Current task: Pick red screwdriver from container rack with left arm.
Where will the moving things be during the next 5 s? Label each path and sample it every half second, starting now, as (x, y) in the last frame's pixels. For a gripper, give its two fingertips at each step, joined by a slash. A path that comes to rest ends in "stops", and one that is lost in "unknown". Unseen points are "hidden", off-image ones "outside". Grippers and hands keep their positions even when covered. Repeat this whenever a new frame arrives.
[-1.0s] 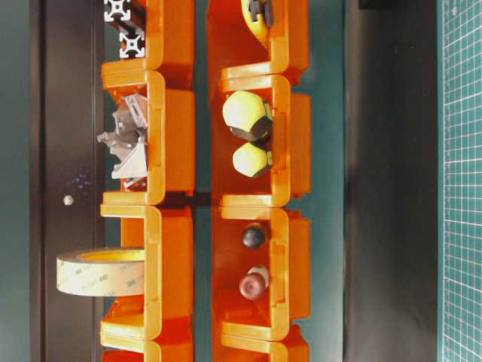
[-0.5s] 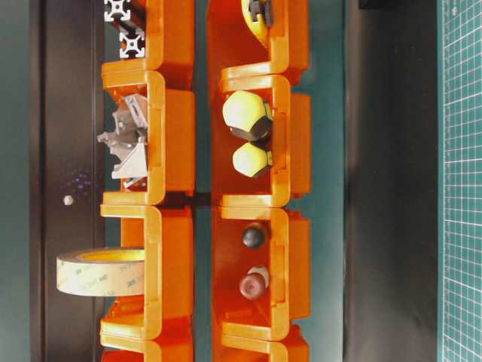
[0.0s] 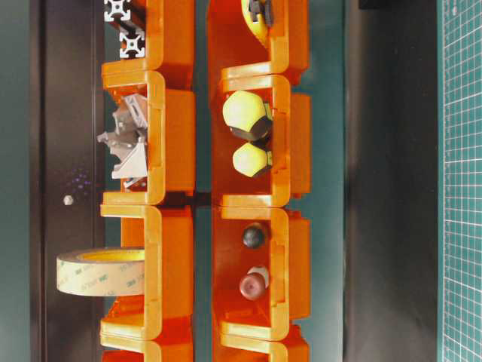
red and white screwdriver: (255, 281) (255, 281) (255, 281) (255, 281) (255, 281) (255, 281) (255, 281) (255, 281) (255, 281) (254, 279) (232, 281)
black two-finger gripper: outside (30, 327)/(41, 336) (97, 291)/(107, 300) (190, 287)/(198, 292) (216, 290)/(224, 293) (222, 275)/(233, 277) (209, 281)/(276, 288) (216, 276)/(282, 281) (223, 271)/(287, 275) (235, 270)/(271, 274) (210, 269)/(235, 272)

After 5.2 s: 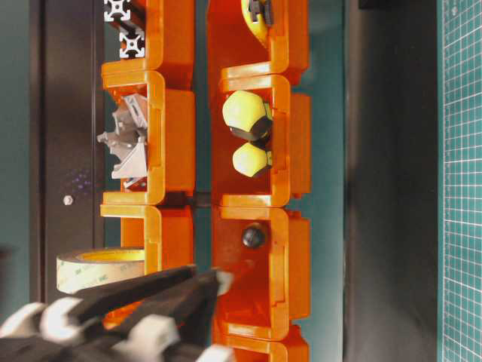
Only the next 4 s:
red and white screwdriver: (221, 283) (122, 322) (72, 314) (212, 240) (352, 203) (383, 196) (427, 153) (480, 96) (480, 99)
black two-finger gripper: (194, 268)/(218, 271) outside outside (228, 222)/(270, 250) (323, 201)/(360, 221) (355, 189)/(392, 208) (350, 176)/(420, 204) (306, 170)/(413, 202) (267, 179)/(360, 198)

